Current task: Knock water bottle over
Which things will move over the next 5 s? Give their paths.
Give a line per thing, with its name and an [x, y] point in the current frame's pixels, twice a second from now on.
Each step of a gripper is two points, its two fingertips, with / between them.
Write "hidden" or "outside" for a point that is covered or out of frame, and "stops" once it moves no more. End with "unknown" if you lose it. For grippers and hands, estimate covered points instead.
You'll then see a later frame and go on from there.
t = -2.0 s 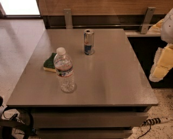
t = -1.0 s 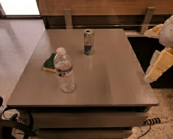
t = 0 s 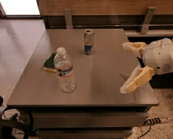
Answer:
clear plastic water bottle: [65, 71] [65, 71] [65, 71] [65, 71] [65, 71] [65, 71] [65, 71] [65, 71] [64, 71] [62, 72] [61, 73]
robot gripper: [123, 45]/[122, 91] [112, 47]/[108, 93] [111, 46]/[107, 93] [104, 48]/[99, 93] [98, 49]/[92, 93] [91, 51]/[83, 94] [83, 54]/[73, 97] [75, 55]/[65, 98] [67, 60]/[59, 92] [61, 65]/[54, 85] [60, 66]/[55, 84]

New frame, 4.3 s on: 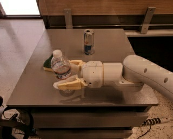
clear plastic water bottle: [62, 72] [62, 73] [61, 73] [61, 72] [69, 64] [76, 58] [79, 61] [80, 67] [78, 71] [75, 74] [72, 78]
robot gripper: [61, 65]/[54, 86] [60, 66]/[55, 84] [59, 67]/[55, 83] [60, 66]/[56, 81] [67, 58]/[63, 72] [74, 53]/[71, 66] [76, 57]/[74, 69] [77, 62]/[74, 74] [76, 66]/[73, 78] [73, 70]/[70, 82] [71, 74]/[68, 86]

